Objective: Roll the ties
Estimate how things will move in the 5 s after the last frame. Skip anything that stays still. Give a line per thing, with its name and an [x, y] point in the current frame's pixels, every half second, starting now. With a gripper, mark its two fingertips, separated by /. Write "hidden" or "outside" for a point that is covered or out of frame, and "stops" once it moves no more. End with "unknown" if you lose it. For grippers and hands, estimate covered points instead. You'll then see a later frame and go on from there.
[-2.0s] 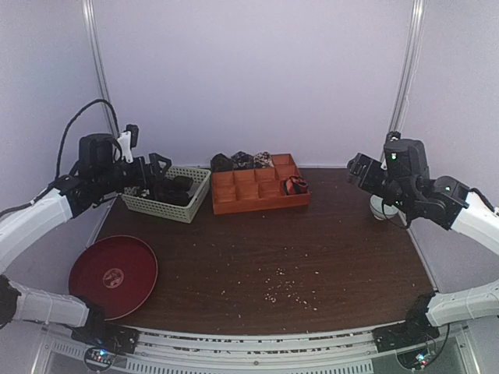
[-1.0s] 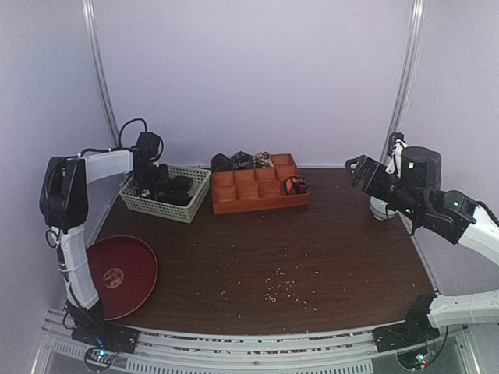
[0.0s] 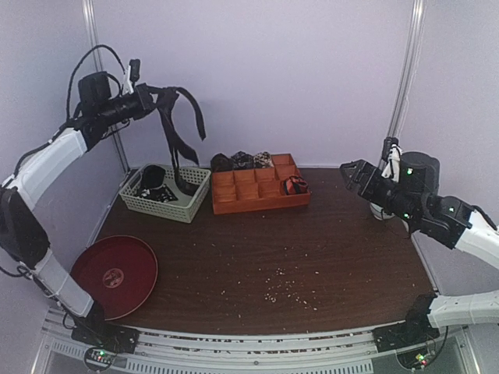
dark red and navy striped tie: [179, 139] [194, 177] [217, 232] [214, 246] [219, 244] [275, 260] [297, 263] [299, 263] [297, 263] [293, 263] [291, 262]
robot's left gripper: [172, 93]/[172, 93] [230, 182]/[230, 182] [212, 212]/[227, 212] [159, 210]/[172, 207] [142, 209]/[155, 204] [150, 213]/[159, 210] [188, 234]/[197, 233] [206, 241]/[217, 241] [216, 239]/[216, 239] [191, 255]/[191, 255] [179, 260]/[179, 260]
robot's right gripper: [344, 166]/[366, 178] [309, 193]/[330, 199] [276, 239]/[297, 239] [223, 241]/[246, 239] [223, 244]/[235, 241] [297, 244]/[298, 244] [330, 243]/[344, 240] [316, 270]/[332, 267] [323, 282]/[340, 277] [366, 264]/[383, 261] [383, 234]/[398, 235]

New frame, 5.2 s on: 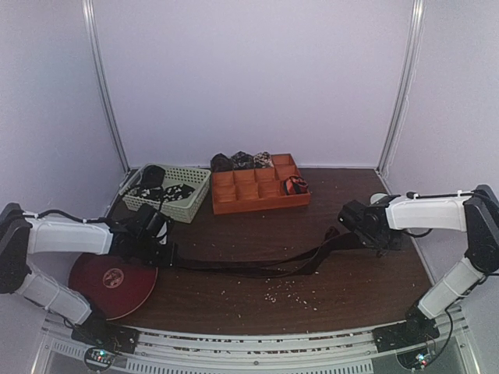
robot's left gripper: [176, 260]/[176, 260] [171, 261]/[171, 261] [172, 261]/[172, 261] [172, 259]/[172, 259] [171, 259]/[171, 259] [171, 260]/[171, 260] [170, 258]/[170, 258] [180, 232]/[180, 232] [181, 257]/[181, 257] [176, 256]/[176, 256] [172, 256]/[172, 256]
robot's right gripper: [388, 234]/[402, 235] [375, 228]/[387, 234] [331, 219]/[341, 231] [327, 234]/[338, 244] [327, 228]/[340, 241] [334, 238]/[346, 252] [343, 236]/[350, 246] [366, 220]/[367, 220] [386, 244]/[389, 254] [393, 235]/[399, 247] [361, 218]/[373, 223]

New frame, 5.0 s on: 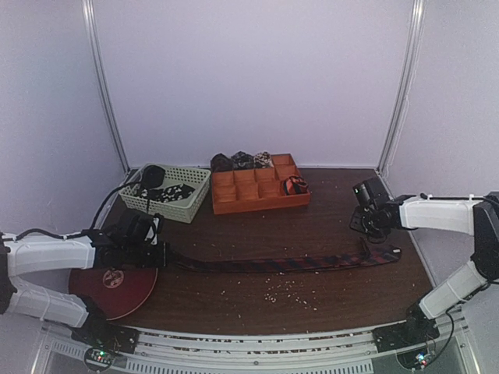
dark red and navy striped tie: [296, 263] [296, 263] [292, 257] [288, 256] [285, 256] stops
robot's left gripper: [172, 256]/[172, 256] [171, 256]/[171, 256] [165, 249]/[165, 249] [159, 248]/[166, 247] [171, 240]/[179, 239] [179, 245]/[187, 245] [179, 247]/[187, 247] [179, 249]/[186, 248] [178, 249]/[187, 248] [178, 253]/[186, 252] [177, 255]/[185, 254]
robot's right gripper: [359, 221]/[370, 225] [359, 234]/[366, 235] [369, 207]/[369, 207] [383, 233]/[389, 236] [388, 237]/[396, 242] [384, 248]/[391, 252] [382, 247]/[387, 251] [383, 250]/[384, 250] [388, 240]/[388, 240] [397, 233]/[397, 233] [397, 240]/[397, 240]

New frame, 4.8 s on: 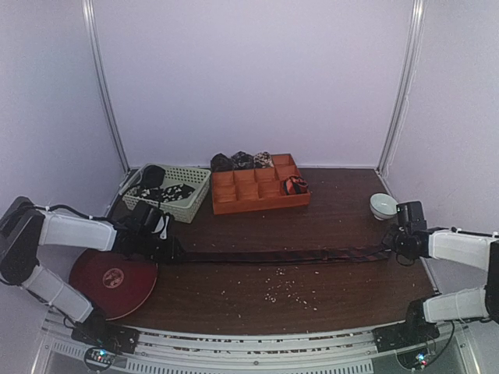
dark red and navy striped tie: [284, 256] [284, 256] [284, 256] [284, 256] [284, 256] [284, 256] [284, 255] [285, 254] [289, 253] [293, 252] [293, 252]
robot's left gripper: [177, 255]/[185, 255] [177, 255]/[185, 254] [177, 255]/[186, 254] [178, 255]/[186, 254] [177, 255]/[186, 254] [177, 255]/[186, 254] [177, 253]/[186, 253] [179, 250]/[186, 250] [194, 255]/[195, 255] [190, 254]/[190, 254] [186, 244]/[186, 244]
robot's right gripper: [395, 240]/[395, 240] [398, 238]/[398, 238] [395, 242]/[395, 242] [395, 245]/[395, 245] [397, 245]/[397, 245] [396, 235]/[400, 239] [389, 247]/[389, 247] [393, 242]/[393, 242] [396, 243]/[396, 243] [400, 242]/[400, 242] [395, 228]/[395, 228]

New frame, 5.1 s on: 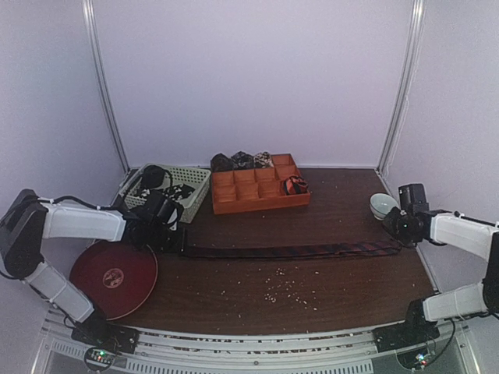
robot's left gripper: [186, 245]/[186, 245] [185, 249]/[185, 249] [183, 245]/[183, 245] [183, 256]/[183, 256] [173, 245]/[174, 245] [174, 245]/[179, 245] [174, 249]/[180, 249] [177, 249]/[179, 249] [176, 250]/[180, 249] [194, 242]/[195, 241] [168, 243]/[168, 243]
robot's right gripper: [391, 226]/[391, 226] [291, 220]/[291, 220] [228, 237]/[228, 237] [217, 245]/[217, 245] [218, 244]/[218, 244] [209, 247]/[209, 247] [205, 249]/[205, 249] stops

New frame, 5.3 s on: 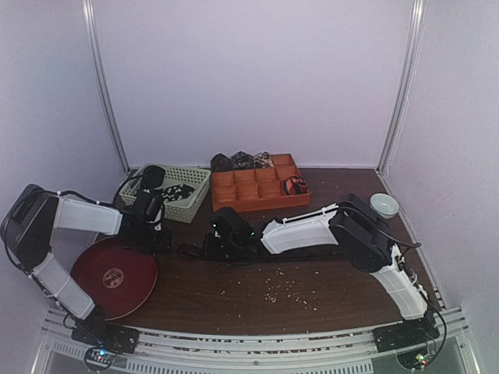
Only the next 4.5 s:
robot's left gripper: [169, 248]/[169, 248] [189, 252]/[189, 252] [197, 246]/[197, 246] [202, 244]/[202, 244] [201, 247]/[201, 247] [201, 245]/[201, 245] [205, 247]/[206, 246] [205, 245]/[207, 244] [210, 248]/[212, 247] [211, 249]/[213, 248]
robot's right gripper: [205, 249]/[205, 249] [205, 249]/[205, 249] [206, 249]/[206, 249] [206, 250]/[206, 250] [211, 249]/[211, 249] [212, 245]/[212, 245] [212, 244]/[212, 244] [226, 249]/[228, 250] [224, 233]/[233, 236] [222, 242]/[229, 244]

